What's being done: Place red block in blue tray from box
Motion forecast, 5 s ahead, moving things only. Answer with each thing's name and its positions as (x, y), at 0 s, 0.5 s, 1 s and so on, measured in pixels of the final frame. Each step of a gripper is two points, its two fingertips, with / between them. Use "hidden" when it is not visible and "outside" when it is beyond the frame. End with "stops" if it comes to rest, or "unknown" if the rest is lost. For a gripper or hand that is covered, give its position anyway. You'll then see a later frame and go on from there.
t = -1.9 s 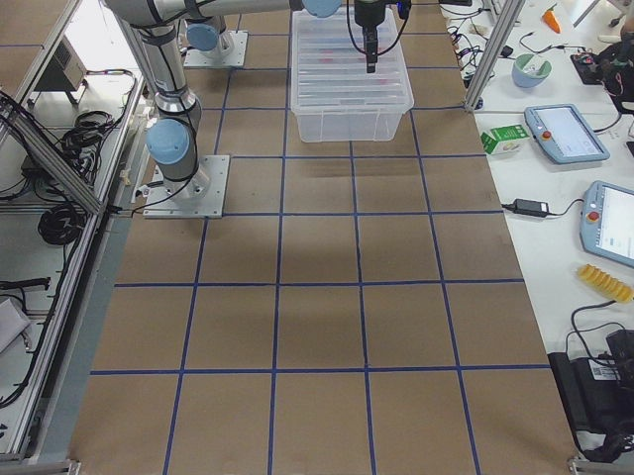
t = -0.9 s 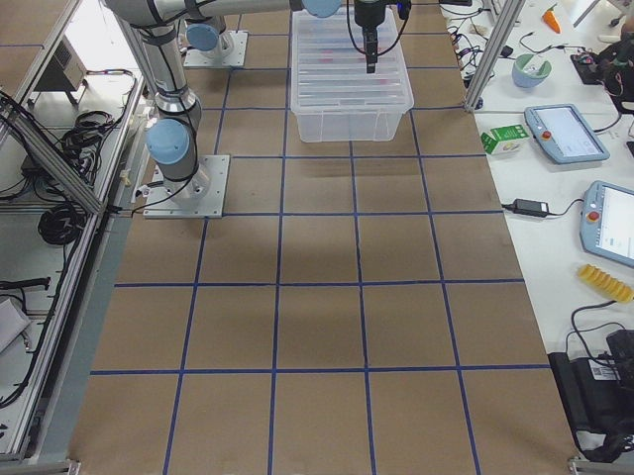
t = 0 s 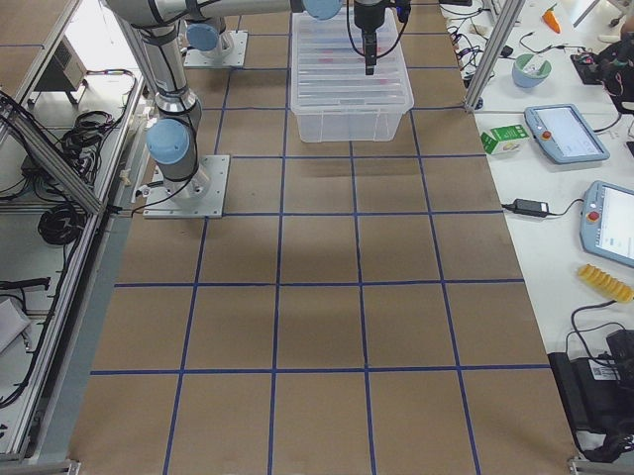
clear plastic box lid: (350, 56) (350, 56) (350, 56) (350, 62) (351, 67) (352, 73) (352, 82) (352, 91) stops
right gripper: (369, 74)/(369, 70) (368, 96)/(368, 92) (367, 117)/(367, 113) (367, 127)/(367, 123) (367, 135)/(367, 131) (368, 145)/(368, 141) (368, 156)/(368, 152) (369, 168)/(369, 164) (374, 165)/(374, 161) (375, 126)/(375, 122) (372, 83)/(372, 79)
left gripper: outside outside outside outside outside outside outside (341, 34)/(341, 28) (333, 31)/(341, 29) (326, 33)/(340, 34) (323, 39)/(339, 39)

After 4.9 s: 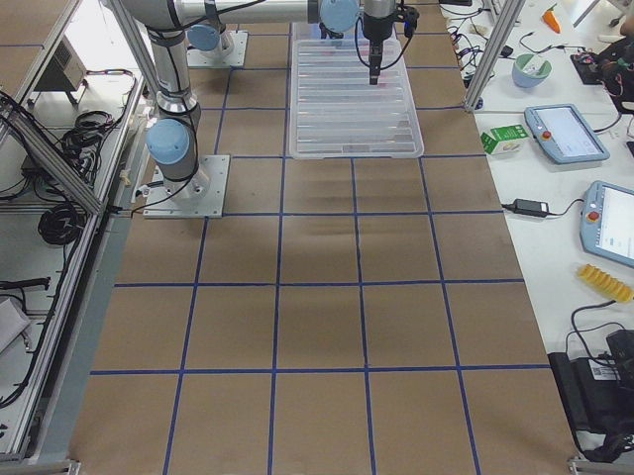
clear plastic box lid: (353, 95) (353, 95) (353, 95) (353, 95) (353, 95) (353, 95) (353, 95) (353, 95) (353, 95) (352, 85) (352, 71)
right gripper: (373, 84)/(373, 80) (365, 78)/(365, 74) (360, 74)/(360, 70) (363, 72)/(363, 68) (364, 75)/(364, 71) (364, 93)/(364, 89) (364, 133)/(364, 128) (357, 159)/(357, 154) (348, 178)/(348, 173) (346, 172)/(346, 167) (349, 153)/(349, 149)

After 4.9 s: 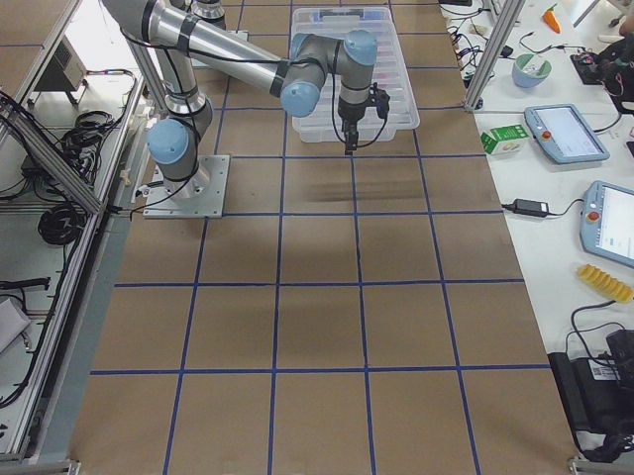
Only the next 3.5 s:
clear plastic box lid: (352, 72) (351, 66) (350, 60) stops
right gripper: (349, 154)/(349, 150) (350, 145)/(350, 141) (351, 136)/(351, 131) (352, 122)/(352, 117) (352, 99)/(352, 95) (351, 84)/(351, 80) stops

